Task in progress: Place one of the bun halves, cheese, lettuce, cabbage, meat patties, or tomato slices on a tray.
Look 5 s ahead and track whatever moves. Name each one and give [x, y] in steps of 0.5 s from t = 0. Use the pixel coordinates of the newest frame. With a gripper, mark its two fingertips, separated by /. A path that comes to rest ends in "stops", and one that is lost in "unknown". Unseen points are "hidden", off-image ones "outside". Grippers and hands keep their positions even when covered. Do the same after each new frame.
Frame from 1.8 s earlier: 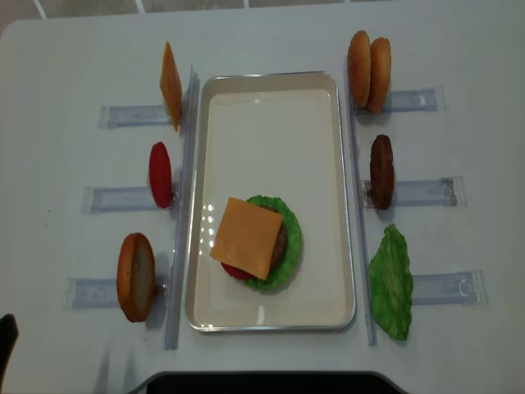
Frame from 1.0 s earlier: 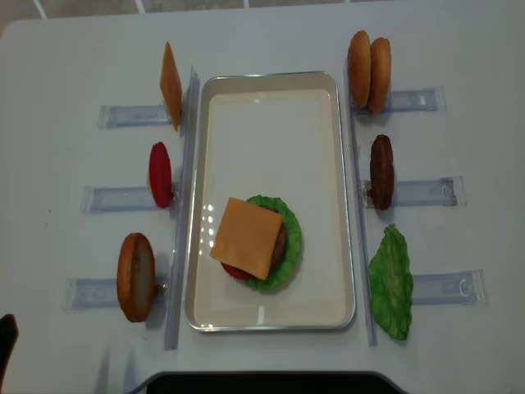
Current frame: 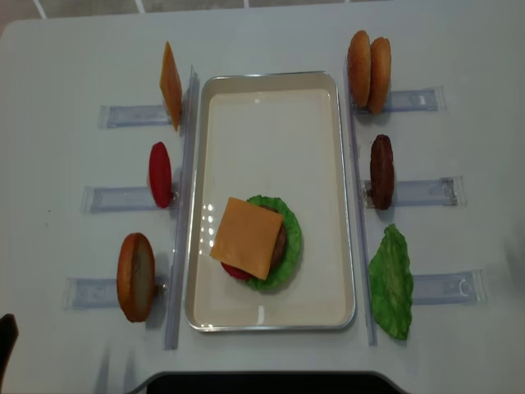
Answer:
robot's right gripper: outside outside outside outside outside outside [355, 18]/[395, 9] [345, 43]/[382, 36] [346, 55]/[381, 47] [343, 55]/[377, 47] [342, 68]/[375, 60]

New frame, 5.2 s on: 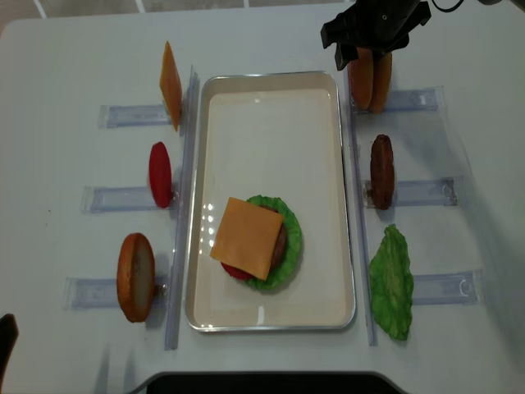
sesame top bun half: [362, 71] [361, 71] [360, 73] [359, 73] [359, 73] [361, 65] [372, 47] [401, 38] [443, 49] [478, 174] [466, 266]
robot's right gripper: [341, 69]/[373, 61] [341, 68]/[373, 60] [350, 67]/[366, 63] [350, 67]/[366, 63] [350, 66]/[366, 62] [352, 57]/[368, 52] [360, 29]/[377, 25] [392, 23]/[411, 20] [435, 25]/[458, 24] [478, 160]/[504, 161] [465, 252]/[488, 250]

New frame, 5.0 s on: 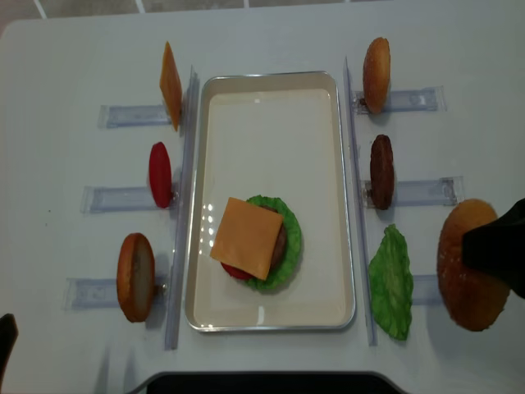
sesame top bun half: [474, 265] [372, 275] [281, 254] [264, 234] [254, 222] [254, 221] [255, 219] [256, 217] [259, 226] [248, 217] [247, 235]
robot's right gripper: [476, 247]/[499, 246] [346, 261]/[364, 259] [242, 237]/[256, 235] [227, 201]/[238, 204] [221, 202]/[231, 206] [221, 202]/[231, 205] [222, 201]/[232, 204] [224, 199]/[234, 202] [229, 208]/[239, 211] [213, 200]/[223, 204] [216, 219]/[226, 222]

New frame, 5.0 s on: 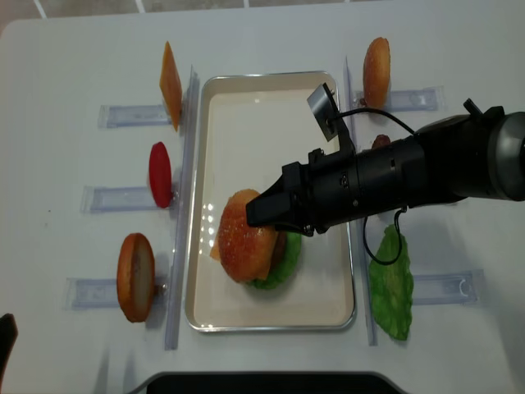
robot's right gripper: [216, 218]/[226, 221] [213, 216]/[222, 220] [213, 220]/[223, 224] [209, 211]/[218, 215] [211, 216]/[220, 220] [211, 216]/[220, 220] [211, 216]/[220, 220] [206, 216]/[224, 220] [206, 216]/[226, 220] [207, 215]/[231, 218] [212, 209]/[237, 209]

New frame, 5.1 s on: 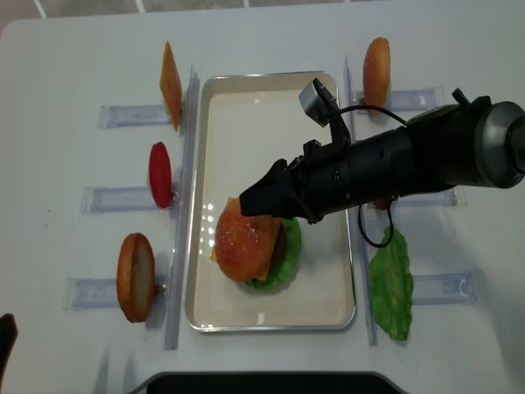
robot's right gripper: [213, 209]/[238, 209] [227, 208]/[253, 206] [231, 197]/[258, 192] [236, 199]/[263, 192] [291, 182]/[322, 166] [412, 179]/[448, 164] [504, 164]/outside outside outside outside outside

